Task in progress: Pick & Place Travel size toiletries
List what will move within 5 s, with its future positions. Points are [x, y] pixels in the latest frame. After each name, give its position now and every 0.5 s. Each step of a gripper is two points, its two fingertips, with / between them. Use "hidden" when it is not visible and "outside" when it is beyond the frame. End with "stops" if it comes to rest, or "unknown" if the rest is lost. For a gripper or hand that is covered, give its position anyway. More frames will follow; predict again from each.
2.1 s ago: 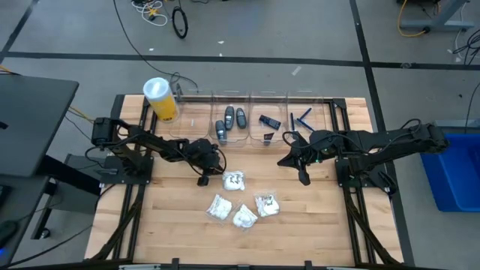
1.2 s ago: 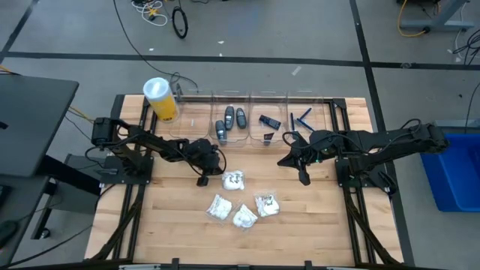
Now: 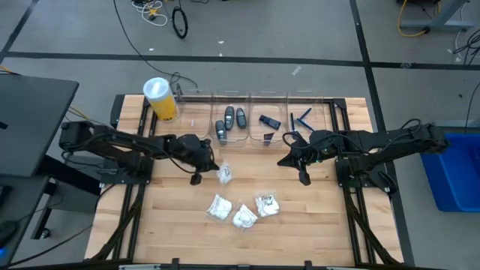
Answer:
white packet in clear wrapper: [224, 173] [225, 164] [225, 153] [219, 137] [210, 123] [195, 114] [192, 114] [192, 118] [193, 116] [193, 120] [190, 124]
robot's left gripper: [219, 169]/[219, 169] [220, 160]/[220, 160] [221, 149]/[221, 149] [215, 132]/[215, 132] [203, 115]/[203, 115] [190, 105]/[190, 105] [189, 101]/[189, 101] [191, 112]/[191, 112] [191, 108]/[191, 109] [188, 106]/[194, 111] [197, 105]/[199, 112]

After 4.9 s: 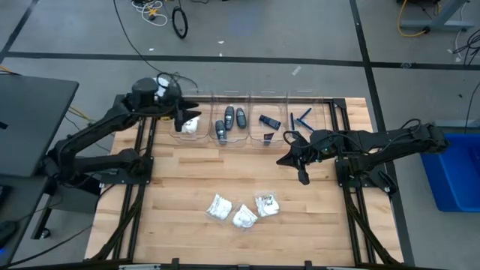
robot's left gripper: [199, 105]/[201, 113] [196, 110]/[196, 111] [199, 119]/[199, 120] [202, 142]/[202, 142] [208, 173]/[208, 173] [207, 198]/[207, 198] [203, 208]/[202, 209] [208, 206]/[207, 208] [209, 208]/[206, 216] [204, 211]/[202, 223] [208, 216]/[201, 227]

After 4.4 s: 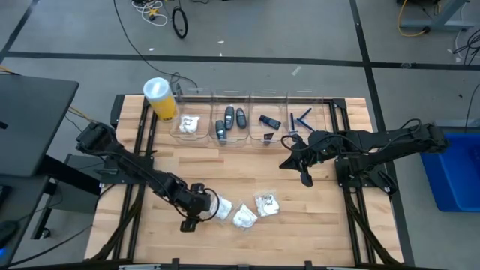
robot's left gripper: [205, 211]/[203, 223] [206, 216]/[200, 227] [217, 220]/[208, 230] [223, 204]/[219, 215] [234, 196]/[230, 206] [236, 197]/[231, 206] [240, 202]/[236, 210] [234, 203]/[230, 210] [235, 201]/[231, 208] [235, 202]/[230, 209] [238, 201]/[234, 208]

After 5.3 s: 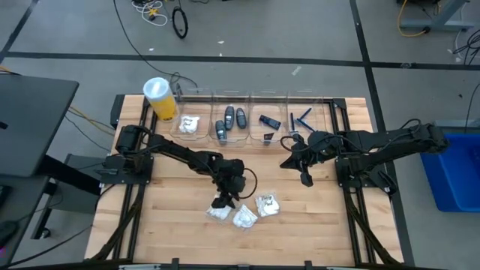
white packet in clear wrapper: [219, 208] [219, 208] [219, 208] [219, 208] [219, 208] [219, 209] [218, 209] [217, 206] [221, 201] [226, 183] [228, 159]
robot's left gripper: [239, 201]/[235, 208] [238, 199]/[234, 207] [236, 204]/[232, 211] [234, 205]/[232, 209] [233, 207]/[233, 208] [233, 207]/[233, 208] [232, 209]/[232, 209] [230, 207]/[230, 207] [230, 203]/[230, 204] [236, 184]/[236, 184] [237, 153]/[237, 153]

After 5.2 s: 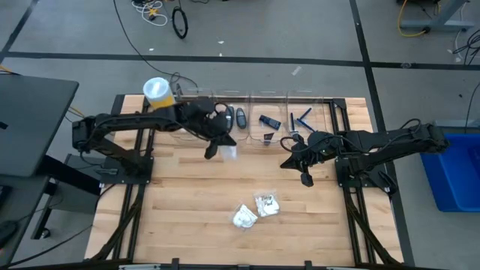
white packet in clear wrapper: [228, 150] [226, 130] [217, 116] [207, 102] [198, 97] [192, 104] [195, 106] [195, 109] [197, 110] stops
robot's left gripper: [236, 145]/[236, 145] [232, 121]/[232, 121] [221, 101]/[221, 101] [207, 87]/[207, 87] [198, 86]/[198, 86] [195, 96]/[196, 97] [199, 97]/[199, 97] [201, 101]/[201, 101] [198, 101]/[202, 107] [198, 93]/[204, 101] [199, 92]/[205, 100]

